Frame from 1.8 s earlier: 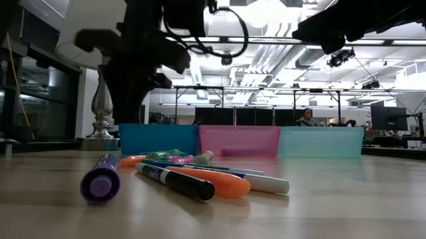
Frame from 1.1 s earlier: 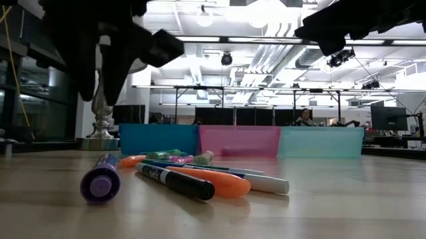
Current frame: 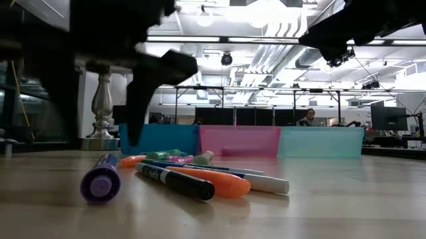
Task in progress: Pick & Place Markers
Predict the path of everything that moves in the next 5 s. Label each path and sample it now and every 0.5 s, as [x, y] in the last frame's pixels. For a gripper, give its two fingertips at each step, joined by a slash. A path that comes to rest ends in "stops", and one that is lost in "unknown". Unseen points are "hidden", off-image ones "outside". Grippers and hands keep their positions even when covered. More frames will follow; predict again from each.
purple marker: [102, 177] [113, 175] [118, 175] [193, 135] [236, 77] [260, 54] [267, 33] [274, 11] [275, 12] [274, 18] [264, 48]
black Expo marker: [174, 181] [174, 181] [174, 181] [192, 181] [209, 180] stops
orange highlighter: [210, 181] [210, 181] [210, 181] [228, 179] [241, 176] stops
blue and white pen: [230, 178] [230, 178] [230, 178] [237, 175] [241, 173] stops
robot's left gripper: [127, 151]/[72, 154] [107, 195]/[66, 200] [88, 200]/[72, 202] [180, 135]/[170, 138] [224, 79]/[219, 82] [243, 60]/[241, 62] [258, 34]/[257, 35] [270, 22]/[270, 24] [275, 19]/[276, 19] [271, 19]/[273, 23] [206, 38]/[204, 46]
robot's right gripper: [308, 32]/[299, 40] [309, 35]/[301, 44] [309, 37]/[301, 45] [313, 44]/[303, 53] [304, 74]/[294, 79] [303, 72]/[293, 73] [283, 24]/[278, 26] outside outside outside [259, 35]/[257, 36]

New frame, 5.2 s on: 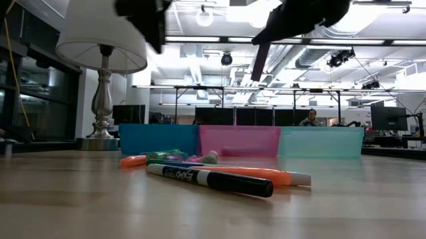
purple marker: [262, 56] [260, 58] [248, 95] [244, 106] [241, 116] [243, 128] [245, 140] [247, 151] stops
robot's left gripper: [165, 45]/[161, 54] [143, 48]/[138, 62] [150, 63]/[151, 79] [146, 92]/[146, 95] [148, 82]/[149, 78] [147, 102]/[146, 101] [148, 107]/[147, 106] [148, 107]/[147, 106] [148, 107]/[147, 106] [147, 108]/[147, 106] [140, 117]/[139, 117]
robot's right gripper: [253, 41]/[252, 42] [250, 51]/[249, 52] [238, 92]/[237, 92] [233, 101]/[232, 102] [232, 111]/[231, 112] [241, 134]/[240, 134] [241, 134]/[238, 134] [243, 124]/[241, 125] [236, 94]/[235, 96] [223, 73]/[224, 81] [199, 73]/[197, 77]

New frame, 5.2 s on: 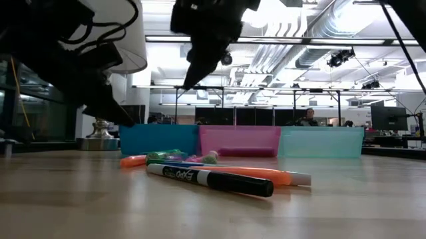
teal pen: [173, 155] [173, 155] [173, 155] [175, 155] [178, 155] [182, 150] [185, 143] [188, 136] [213, 129] [242, 121] [271, 89]
green marker: [164, 155] [164, 155] [164, 155] [166, 155] [170, 155] [172, 155] stops
robot's left gripper: [132, 121]/[133, 123] [120, 127]/[121, 131] [118, 129]/[119, 133] [117, 131]/[118, 134] [117, 131]/[118, 134] [117, 131]/[117, 135] [116, 132]/[117, 136] [116, 133]/[117, 136] [116, 133]/[117, 136] [114, 136]/[114, 138] [113, 136]/[114, 138]
robot's right gripper: [185, 85]/[184, 88] [157, 129]/[156, 129] [153, 145]/[153, 144] [159, 158]/[159, 155] [186, 168]/[185, 167] [185, 166]/[185, 165] [187, 151]/[187, 150] [190, 135]/[189, 135] [222, 141]/[222, 141] [250, 121]/[249, 121] [274, 84]/[273, 84]

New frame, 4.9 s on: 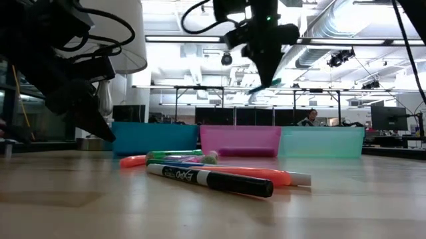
teal pen: [264, 86] [296, 97] [306, 112] [311, 127] [314, 138] [317, 146] [320, 154] stops
green marker: [174, 155] [174, 155] [174, 155] [174, 155] [174, 155] [174, 155] [174, 155] [174, 155] [174, 155] [182, 155] [188, 155]
robot's left gripper: [113, 136]/[114, 138] [112, 137]/[113, 139] [114, 136]/[115, 137] [116, 135]/[117, 135] [116, 135]/[117, 135] [130, 123]/[133, 119] [154, 90]/[161, 82] [168, 116]/[181, 112] [166, 128]/[182, 124] [157, 152]/[174, 151] [166, 149]/[183, 147]
robot's right gripper: [270, 87]/[269, 87] [294, 91]/[294, 91] [316, 120]/[315, 120] [307, 135]/[307, 135] [310, 140]/[309, 139] [311, 135]/[310, 133] [293, 100]/[295, 103] [292, 95]/[292, 99] [294, 91]/[291, 95] [296, 89]/[292, 93] [297, 89]/[293, 93]

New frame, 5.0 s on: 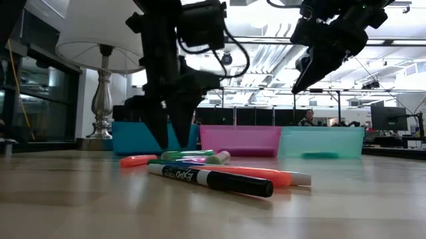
green marker: [188, 155] [181, 155] [180, 155] [181, 155] [180, 155] [203, 128] [218, 70] [264, 33] [285, 13] [293, 5] [293, 8]
robot's left gripper: [166, 149]/[183, 147] [171, 148]/[188, 148] [167, 163]/[183, 166] [170, 166]/[183, 169] [173, 168]/[177, 169] [200, 133]/[204, 134] [216, 74]/[220, 75] [269, 34]/[273, 32] [290, 16]/[294, 13] [299, 4]/[303, 1] [294, 10]/[305, 2]
robot's right gripper: [297, 89]/[293, 93] [298, 89]/[293, 93] [299, 90]/[294, 94] [299, 90]/[295, 94] [303, 92]/[298, 96] [299, 89]/[295, 93] [274, 69]/[269, 74] [301, 12]/[291, 21] outside outside outside

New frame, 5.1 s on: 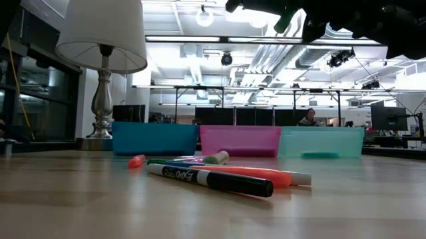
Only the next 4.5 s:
green marker: [292, 9] [268, 48] [253, 78] [247, 100] [249, 115] [243, 123] [242, 150] stops
robot's left gripper: [289, 17]/[299, 10] [195, 39]/[201, 41] [176, 40]/[182, 45] [164, 69]/[168, 71] [177, 72]/[178, 68] [184, 75]/[184, 72] [185, 71]/[185, 68] [183, 77]/[184, 72] [193, 73]/[196, 64] [216, 106]/[226, 98]
robot's right gripper: outside [259, 39]/[257, 41] [240, 73]/[240, 74] [236, 105]/[236, 105] [240, 114]/[239, 114] [235, 129]/[235, 129] [234, 129]/[233, 128] [229, 104]/[233, 108] [262, 96]/[262, 100] [307, 117]/[306, 118]

